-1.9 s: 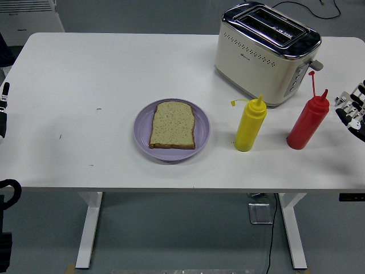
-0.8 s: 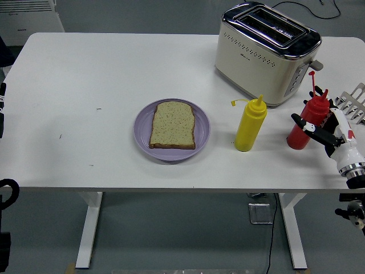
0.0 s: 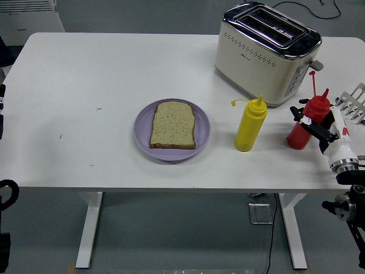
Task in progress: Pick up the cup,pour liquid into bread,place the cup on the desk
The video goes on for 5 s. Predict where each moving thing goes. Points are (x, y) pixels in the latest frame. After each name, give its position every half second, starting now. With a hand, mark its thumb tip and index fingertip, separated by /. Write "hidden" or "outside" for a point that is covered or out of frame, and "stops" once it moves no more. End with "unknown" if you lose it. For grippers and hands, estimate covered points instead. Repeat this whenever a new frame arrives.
red squeeze bottle: (309, 122) (319, 124) (343, 96) (346, 31) (259, 0) (235, 5) (239, 10) (236, 5) (234, 13) (237, 10) (279, 11)
right robot hand: (292, 108)/(301, 101) (298, 104)/(307, 111) (323, 74)/(332, 83) (308, 19)/(326, 24) (224, 10)/(240, 0) (210, 18)/(219, 4) (217, 30)/(218, 3) (218, 24)/(216, 1) (215, 33)/(210, 7) (214, 21)/(216, 6) (247, 4)/(260, 5)

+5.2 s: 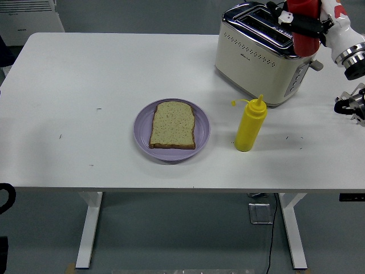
red squeeze bottle: (305, 18) (338, 45) (342, 78) (335, 101) (323, 115) (314, 120) (309, 120) (307, 121) (305, 120) (308, 123) (312, 125)
right robot hand: (269, 4)/(283, 8) (318, 18)/(326, 27) (324, 53)/(329, 62) (320, 75)/(325, 85) (308, 91)/(312, 100) (298, 97)/(303, 106) (295, 96)/(299, 105) (293, 97)/(297, 105) (290, 103)/(296, 97) (296, 105)/(313, 88) (306, 110)/(330, 90)

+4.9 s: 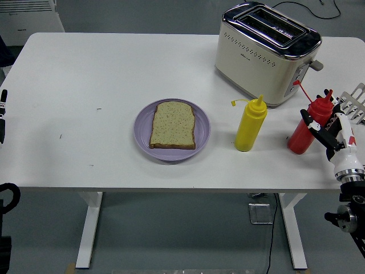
right robot hand: (303, 111)/(326, 91) (320, 102)/(344, 81) (334, 87)/(357, 65) outside outside outside outside outside outside outside outside

